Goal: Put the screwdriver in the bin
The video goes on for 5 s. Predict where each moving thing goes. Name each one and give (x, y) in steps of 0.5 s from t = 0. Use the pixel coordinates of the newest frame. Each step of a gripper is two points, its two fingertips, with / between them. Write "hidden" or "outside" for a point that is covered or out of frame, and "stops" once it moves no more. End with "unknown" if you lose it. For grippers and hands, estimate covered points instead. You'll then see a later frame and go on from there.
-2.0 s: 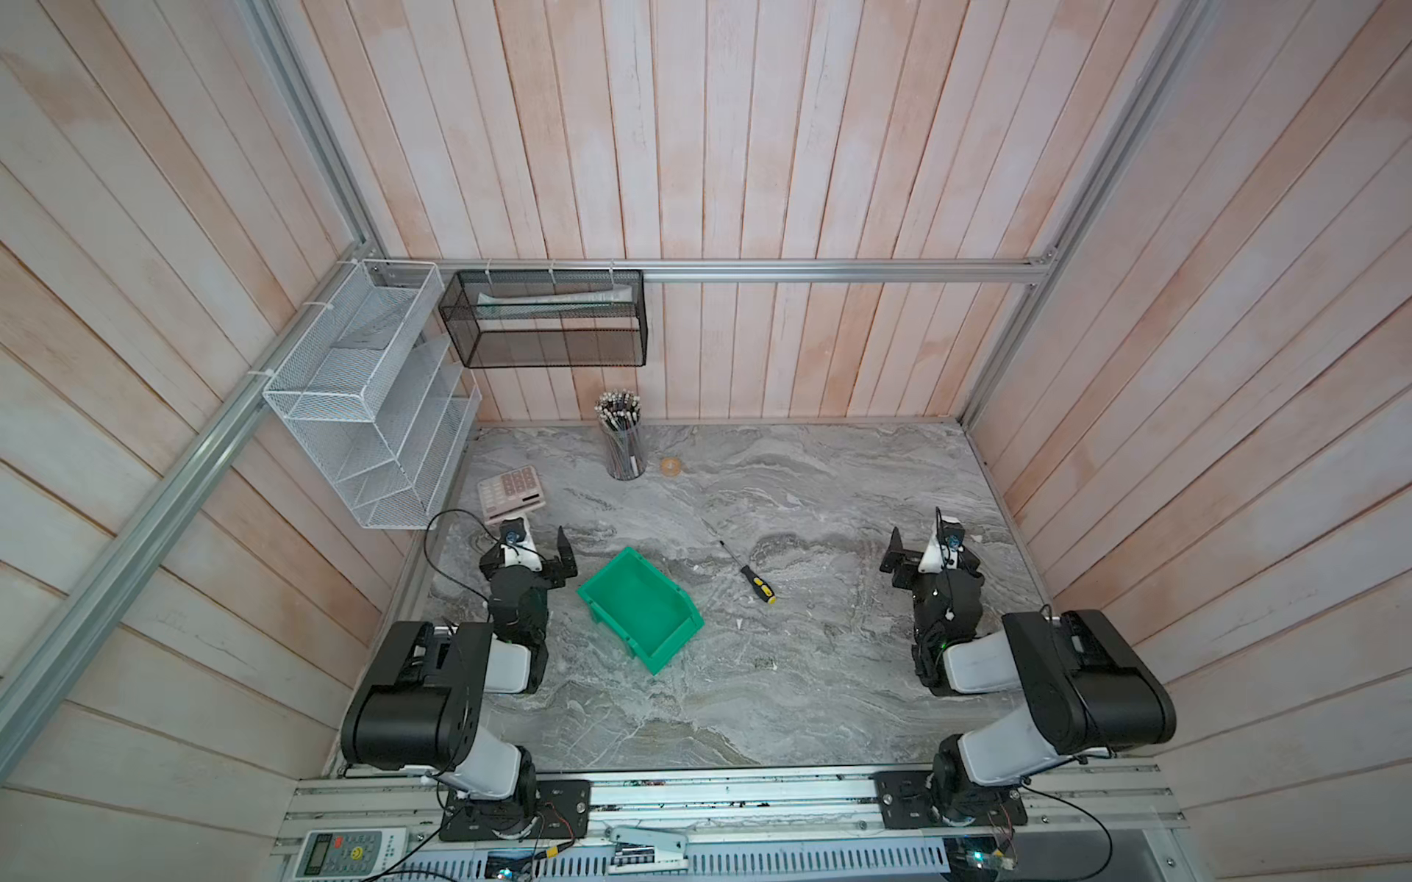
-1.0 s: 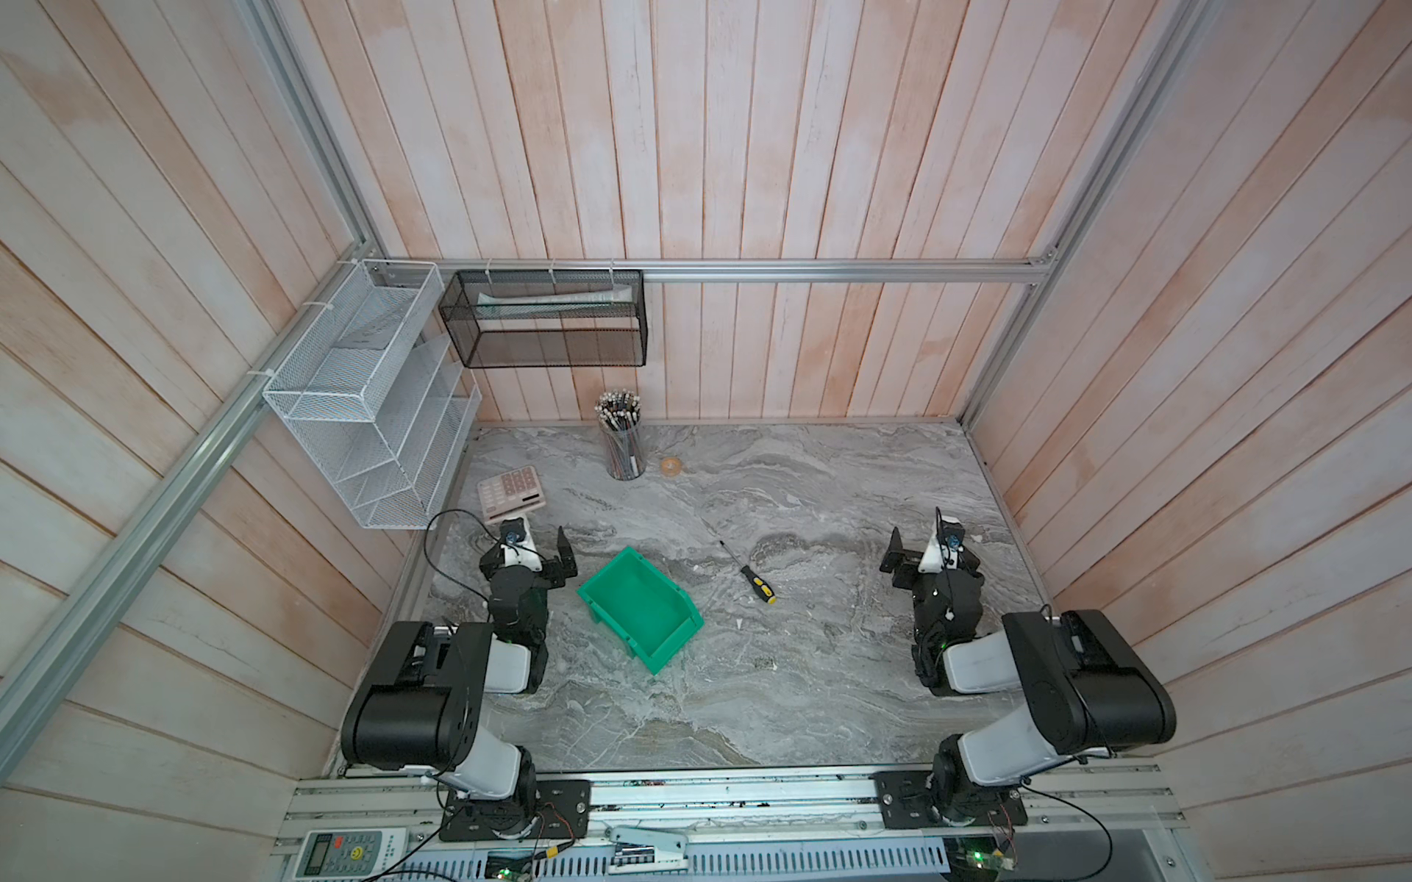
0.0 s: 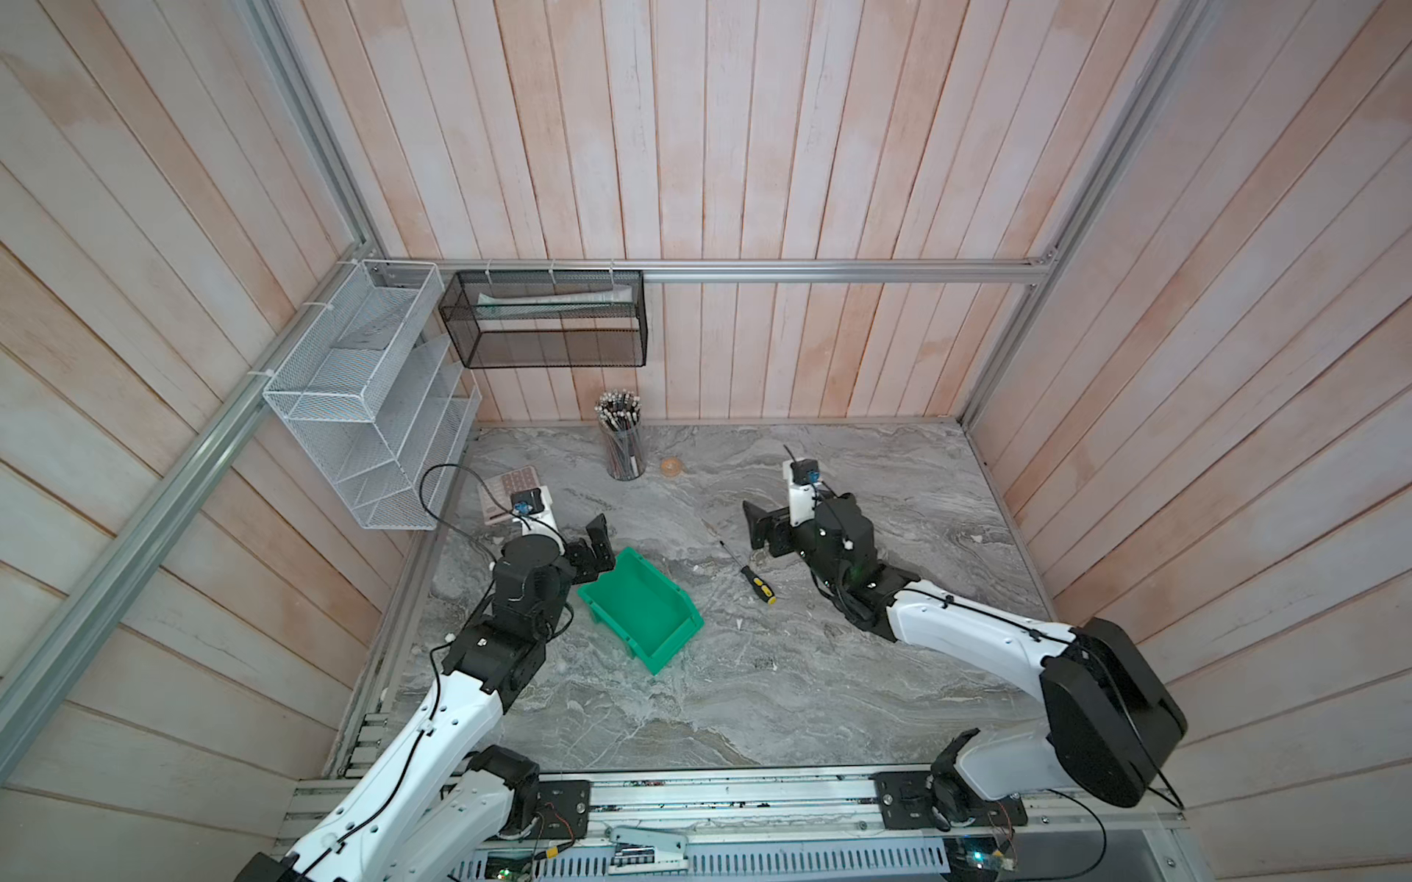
green plastic bin: (640, 609) (640, 609) (651, 594) (682, 545) stops
black and yellow screwdriver: (750, 576) hidden hidden (750, 576) (750, 576) (750, 576) (750, 576) (750, 573) (738, 549) (702, 523) (679, 548)
robot's left gripper: (544, 529)/(602, 518) (552, 579)/(600, 557) (569, 587)/(613, 566) (599, 589)/(642, 573) (630, 580)/(675, 573) (639, 579)/(684, 574) (635, 579)/(681, 573) (635, 581)/(681, 575) (633, 579)/(680, 573) (620, 544)/(666, 536) (616, 556)/(660, 549)
robot's right gripper: (746, 503)/(795, 489) (649, 591)/(681, 563) (672, 573)/(680, 567) (706, 533)/(714, 529) (741, 531)/(770, 521) (749, 576)/(771, 565) (747, 586)/(759, 580) (750, 584)/(761, 579) (747, 553)/(759, 549) (695, 526)/(705, 528) (673, 548)/(681, 553)

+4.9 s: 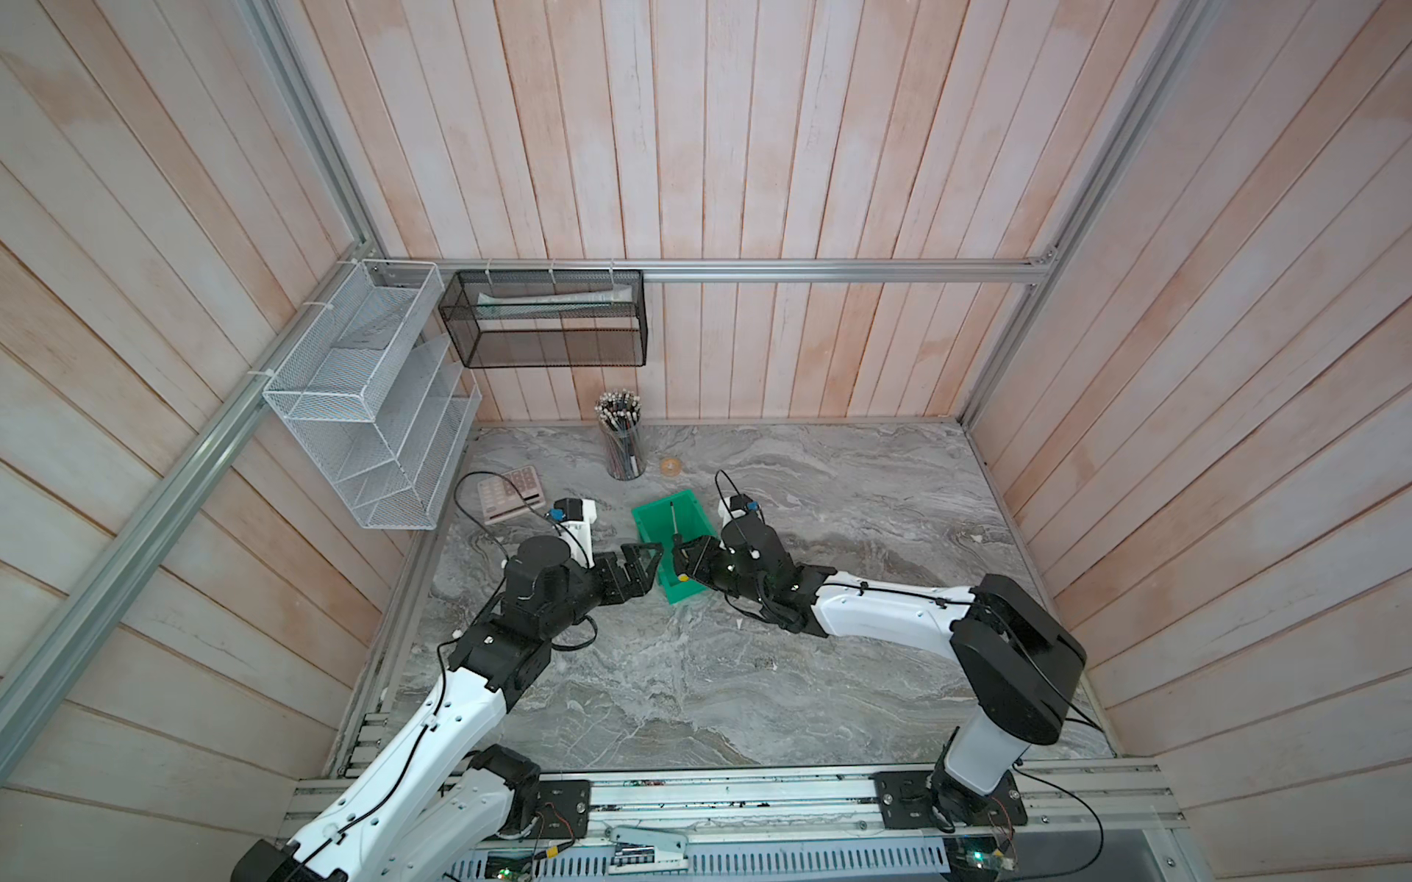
robot's left gripper: (617, 555)/(661, 548) (615, 565)/(659, 558) (614, 568)/(657, 560) (614, 571)/(657, 563) (615, 572)/(658, 564) (616, 576)/(659, 567) (620, 540)/(665, 531) (611, 515)/(661, 509) (515, 537)/(573, 521) (470, 574)/(525, 548) (485, 549)/(541, 530)
robot's right gripper: (675, 548)/(684, 553) (673, 543)/(681, 550) (676, 549)/(684, 557) (674, 549)/(684, 561) (674, 549)/(684, 561) (676, 534)/(692, 553) (693, 482)/(722, 511) (794, 461)/(843, 473) (921, 529)/(978, 557) (922, 544)/(979, 569) (890, 551)/(948, 562)

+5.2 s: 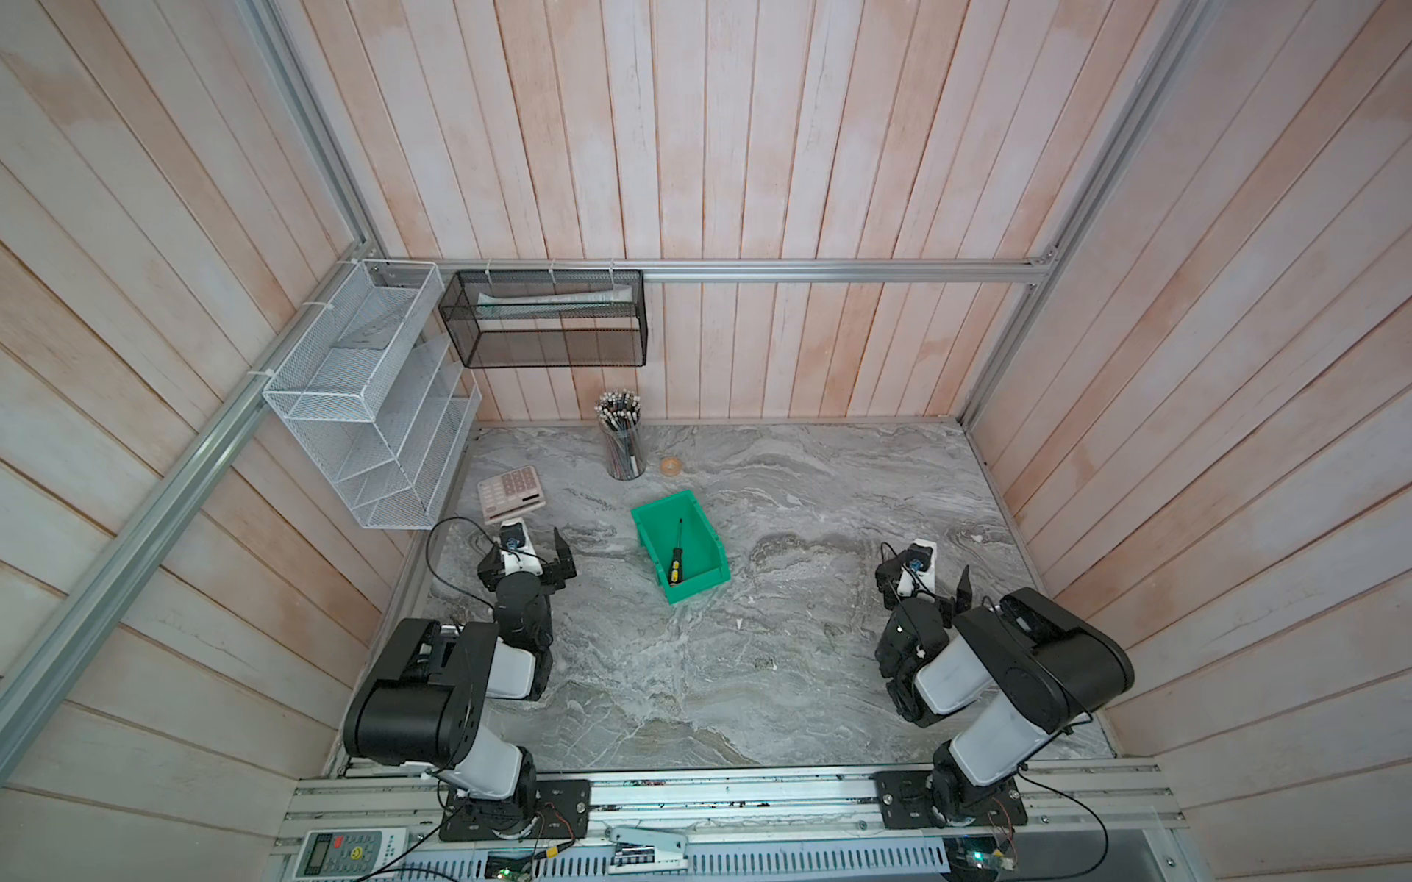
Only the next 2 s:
robot's right gripper: (905, 553)/(964, 567) (923, 520)/(981, 538) (908, 530)/(964, 544) stops

